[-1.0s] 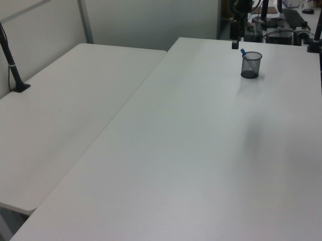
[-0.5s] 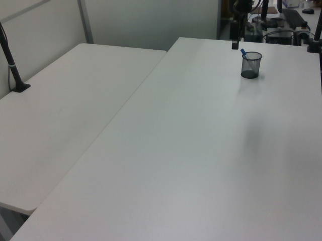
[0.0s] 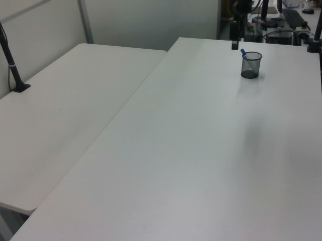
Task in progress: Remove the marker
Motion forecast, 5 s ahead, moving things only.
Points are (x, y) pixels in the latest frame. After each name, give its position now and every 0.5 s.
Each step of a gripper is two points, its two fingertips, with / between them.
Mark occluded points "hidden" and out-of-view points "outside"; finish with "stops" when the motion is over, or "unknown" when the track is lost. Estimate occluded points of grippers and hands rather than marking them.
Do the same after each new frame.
blue and white marker: (250, 61) (250, 61) (250, 61) (250, 61) (250, 61) (250, 61) (251, 58) (252, 51) (251, 45) (244, 60) (243, 82)
gripper: (241, 38)/(235, 49) (244, 34)/(237, 44) (250, 26)/(243, 35) (245, 40)/(240, 48) (241, 47)/(238, 53) (241, 51)/(240, 55) (242, 52)/(242, 54) (243, 40)/(242, 42) (243, 29)/(242, 31) (232, 49)/(232, 51) (231, 75)/(230, 77)

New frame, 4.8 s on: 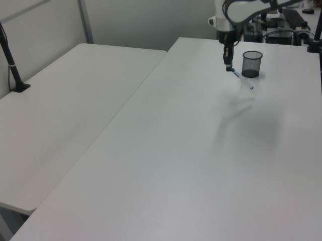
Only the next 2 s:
blue and white marker: (242, 79) (244, 89) (245, 94) stops
gripper: (230, 69)/(229, 71) (233, 82)/(232, 85) (219, 69)/(215, 80) (226, 53)/(218, 64) unknown

